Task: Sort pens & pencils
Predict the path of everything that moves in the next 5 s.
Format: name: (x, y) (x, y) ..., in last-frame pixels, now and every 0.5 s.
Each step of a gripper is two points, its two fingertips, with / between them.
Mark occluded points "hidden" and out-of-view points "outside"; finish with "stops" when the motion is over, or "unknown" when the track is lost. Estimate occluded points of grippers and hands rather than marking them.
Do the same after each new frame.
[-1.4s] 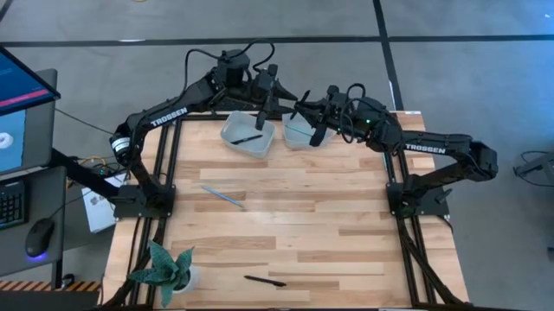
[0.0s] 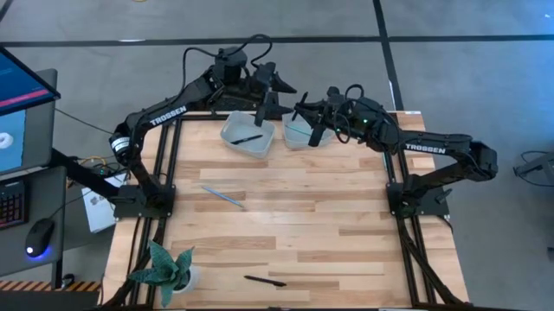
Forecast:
black pen: (299, 106) (299, 108) (298, 110) (297, 112) (298, 111) (299, 110) (295, 102) (292, 94) (289, 86) (273, 66) (262, 71)
robot's left gripper: (296, 92)/(293, 109) (302, 99)/(297, 118) (303, 95)/(301, 113) (305, 100)/(304, 109) (304, 104)/(304, 106) (304, 104)/(304, 105) (304, 103)/(304, 105) (304, 103)/(304, 104) (295, 80)/(295, 81) (275, 53)/(276, 54) (267, 66)/(267, 66)
robot's right gripper: (295, 107)/(296, 105) (293, 110)/(295, 108) (293, 112)/(294, 109) (292, 113)/(293, 111) (292, 114)/(293, 111) (292, 114)/(294, 110) (292, 115)/(294, 110) (291, 119)/(294, 109) (292, 124)/(299, 112) (294, 127)/(301, 115) (296, 129)/(304, 117)

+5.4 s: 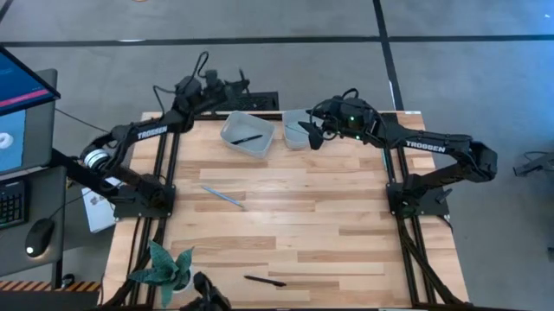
black pen: (248, 88) (246, 100) (244, 112) (242, 124) (241, 129) (240, 132) (244, 133) (258, 135) (258, 132) (261, 128) (265, 129)
clear plastic container: (248, 135) (248, 135) (248, 135) (248, 135) (248, 135) (248, 135) (249, 135) (256, 134) stops
robot's left gripper: (249, 81)/(250, 81) (243, 102)/(244, 102) (241, 112)/(242, 111) (241, 116)/(242, 115) (240, 119)/(241, 118) (238, 125)/(239, 124) (247, 126)/(248, 125) (257, 126)/(258, 126) (256, 125)/(257, 124) (255, 122)/(258, 120) (259, 115)/(261, 112)

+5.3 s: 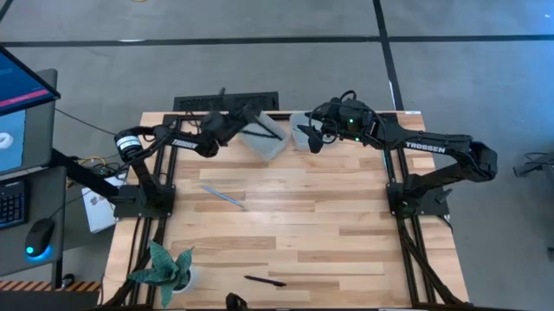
robot's left gripper: (266, 96)/(267, 96) (266, 98)/(265, 100) (258, 116)/(256, 121) (240, 119)/(241, 125) (234, 128)/(234, 133) (230, 135)/(231, 140) (225, 145)/(226, 151) (218, 153)/(220, 160) (217, 156)/(218, 166) (212, 173)/(209, 183) (214, 182)/(210, 191)
robot's right gripper: (297, 126)/(305, 114) (297, 126)/(304, 114) (295, 122)/(303, 110) (294, 117)/(301, 106) (291, 122)/(298, 111) (289, 131)/(295, 118) stops

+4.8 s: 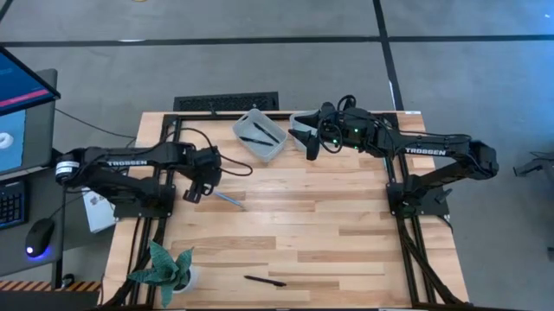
robot's left gripper: (214, 179)/(210, 188) (214, 183)/(210, 192) (217, 188)/(213, 196) (216, 191)/(211, 199) (216, 192)/(213, 196) (216, 193)/(215, 194) (216, 193)/(216, 194) (225, 183)/(225, 183) (225, 165)/(225, 165) (231, 133)/(231, 133) (247, 117)/(247, 118)

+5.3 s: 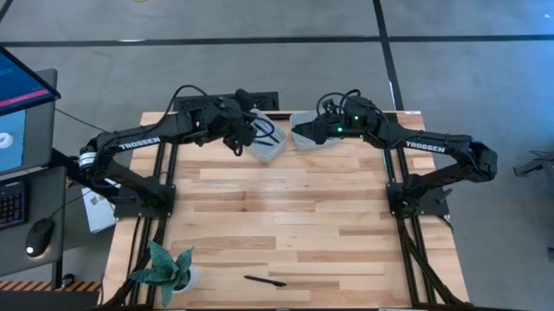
light blue pencil: (261, 129) (270, 131) (279, 133) (283, 139) (283, 140) (281, 139) (281, 140) (281, 140) (281, 141) (280, 141) (297, 132)
robot's left gripper: (256, 116)/(256, 116) (264, 117)/(264, 117) (274, 119)/(274, 119) (278, 122)/(278, 122) (274, 124)/(274, 124) (274, 122)/(274, 122) (275, 120)/(274, 121) (275, 120)/(273, 123) (267, 104)/(265, 109) (245, 89)/(244, 96) (229, 84)/(230, 92)
robot's right gripper: (292, 129)/(295, 127) (291, 128)/(292, 129) (289, 134)/(290, 134) (279, 140)/(282, 141) (278, 141)/(279, 141) (278, 142)/(279, 142) (278, 142)/(279, 142) (278, 142)/(278, 142) (278, 142)/(279, 142) (279, 142)/(279, 142) (297, 135)/(298, 134)

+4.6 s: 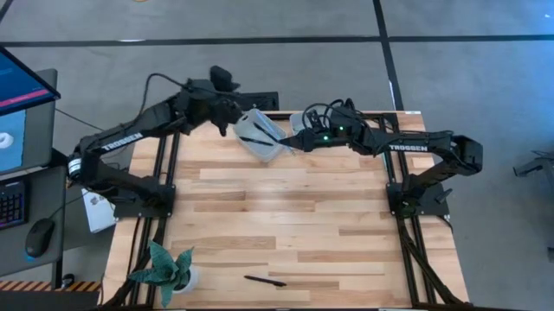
light blue pencil: (280, 141) (301, 130) (309, 126) (312, 125) (313, 128) (313, 131) stops
robot's left gripper: (239, 84)/(238, 91) (230, 87)/(232, 95) (235, 91)/(236, 98) (238, 94)/(239, 101) (239, 94)/(240, 101) (239, 94)/(240, 101) (239, 94)/(240, 101) (239, 94)/(240, 101) (240, 97)/(241, 104) (248, 127)/(247, 134) (249, 157)/(247, 164)
robot's right gripper: (280, 141)/(280, 140) (302, 133)/(303, 133) (322, 129)/(323, 128) (327, 123)/(328, 121) (322, 131)/(322, 129) (321, 132)/(322, 130) (322, 131)/(324, 126) (318, 120)/(321, 114) (301, 110)/(305, 105) (288, 142)/(291, 135) (292, 175)/(294, 167)

